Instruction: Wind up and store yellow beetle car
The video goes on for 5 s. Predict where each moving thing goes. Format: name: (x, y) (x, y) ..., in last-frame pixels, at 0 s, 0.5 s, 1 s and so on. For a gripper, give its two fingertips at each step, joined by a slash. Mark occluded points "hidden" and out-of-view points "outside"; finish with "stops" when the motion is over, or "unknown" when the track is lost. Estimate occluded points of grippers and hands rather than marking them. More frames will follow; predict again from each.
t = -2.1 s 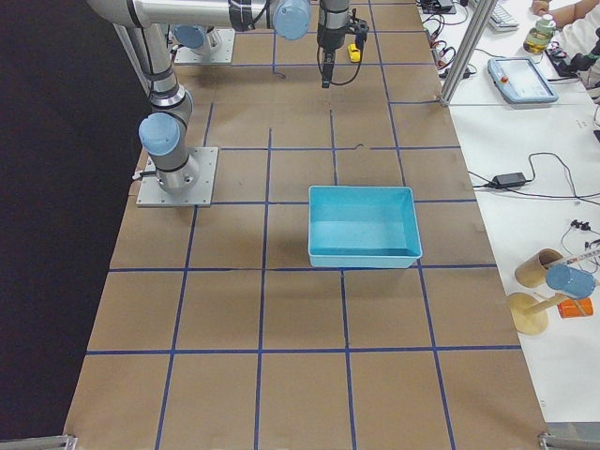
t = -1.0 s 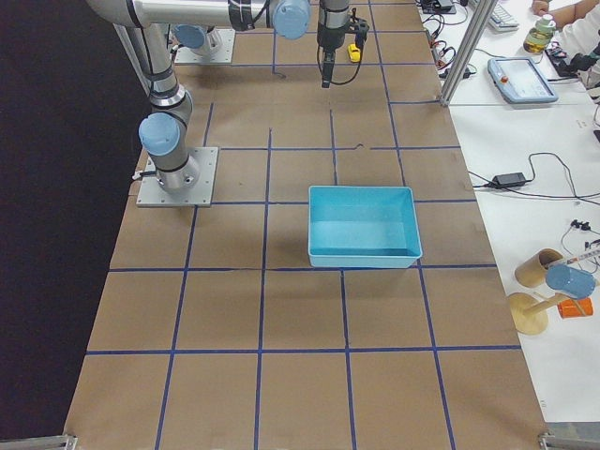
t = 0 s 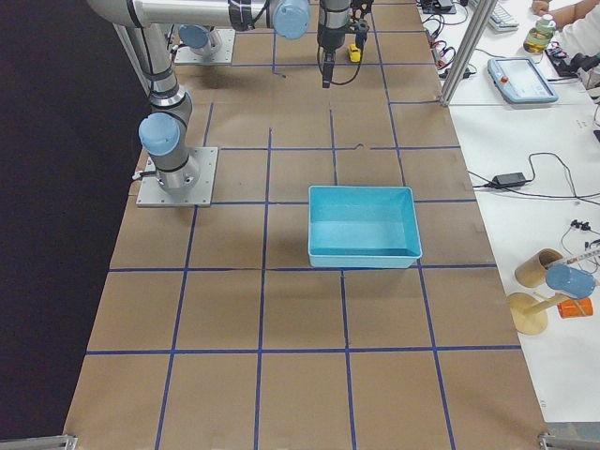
robot's left gripper: (359, 25)/(341, 27) (364, 39)/(346, 38) (364, 49)/(347, 49) (360, 50)/(351, 50) (361, 48)/(353, 48) (362, 52)/(354, 51) (363, 53)/(355, 53) (363, 53)/(354, 53) (362, 52)/(354, 52) (363, 48)/(355, 48) (364, 46)/(355, 46)

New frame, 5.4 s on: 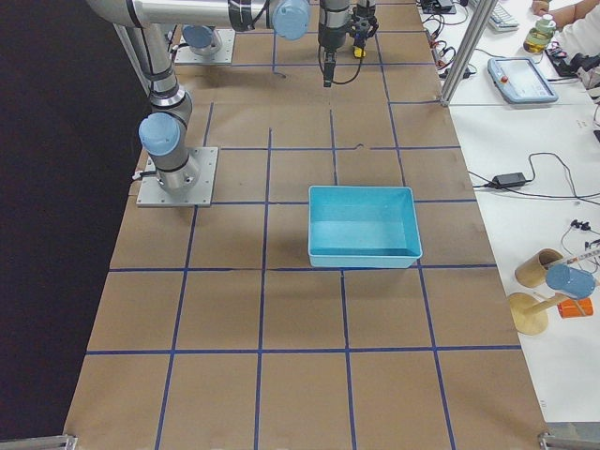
yellow beetle toy car: (359, 49) (359, 47) (358, 46) (358, 45) (357, 43) (357, 41) (356, 39) (356, 38) (358, 48) (361, 67) (366, 94)
robot's left gripper: (363, 46)/(355, 46) (363, 44)/(355, 44) (363, 44)/(355, 44) (362, 43)/(354, 42) (362, 40)/(354, 40) (361, 39)/(353, 38) (360, 36)/(352, 35) (360, 35)/(352, 34) (364, 26)/(348, 26) (356, 4)/(340, 11) outside

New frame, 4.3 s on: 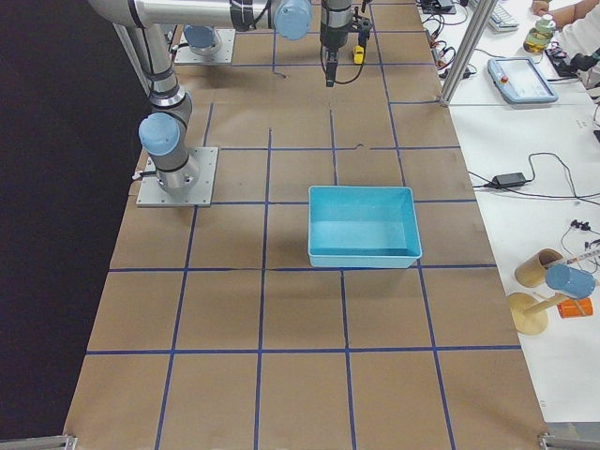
yellow beetle toy car: (359, 54) (364, 81) (369, 108) (373, 131) stops
robot's left gripper: (361, 14)/(343, 16) outside/(334, 6) outside outside outside stops
robot's right gripper: (332, 67)/(330, 86) (331, 68)/(330, 87) (331, 69)/(329, 88) (329, 68)/(330, 87) (319, 69)/(336, 85) (320, 78)/(344, 89) (338, 92)/(363, 100) (353, 107)/(377, 110) (361, 121)/(384, 119) (362, 126)/(384, 124) (365, 128)/(387, 126)

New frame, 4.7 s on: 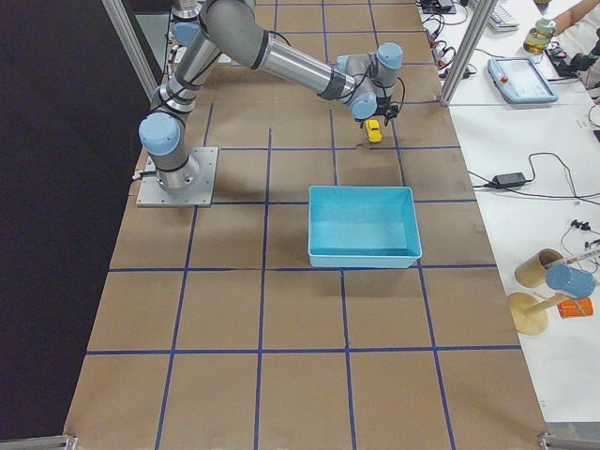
yellow beetle toy car: (373, 131) (374, 130) (374, 128) (376, 124) (373, 139) (365, 165) (357, 191) (347, 214) (344, 220) (345, 223) (347, 225)
robot's right gripper: (362, 127)/(385, 125) (364, 127)/(386, 126) (367, 127)/(378, 127) (370, 118)/(382, 119) (366, 126)/(379, 129) (356, 150)/(369, 153) (350, 194)/(364, 194) (341, 212)/(355, 215) (344, 212)/(352, 222) (349, 218)/(350, 230) (352, 222)/(352, 235)

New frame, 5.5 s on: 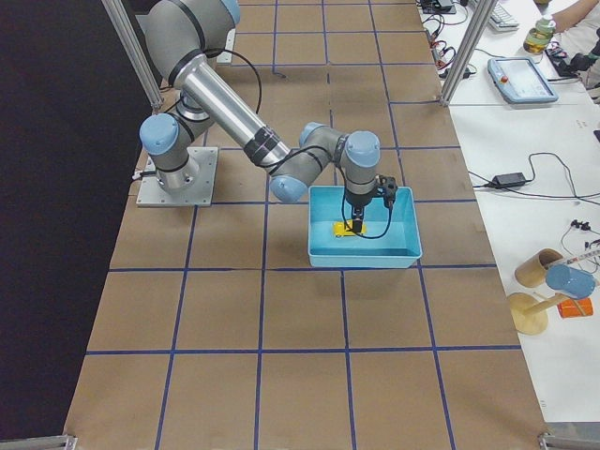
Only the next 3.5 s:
robot's right gripper: (358, 206)/(356, 231) (360, 149)/(357, 172) (352, 86)/(352, 108) (334, 56)/(335, 77) (320, 54)/(322, 74) (318, 58)/(320, 78) stops

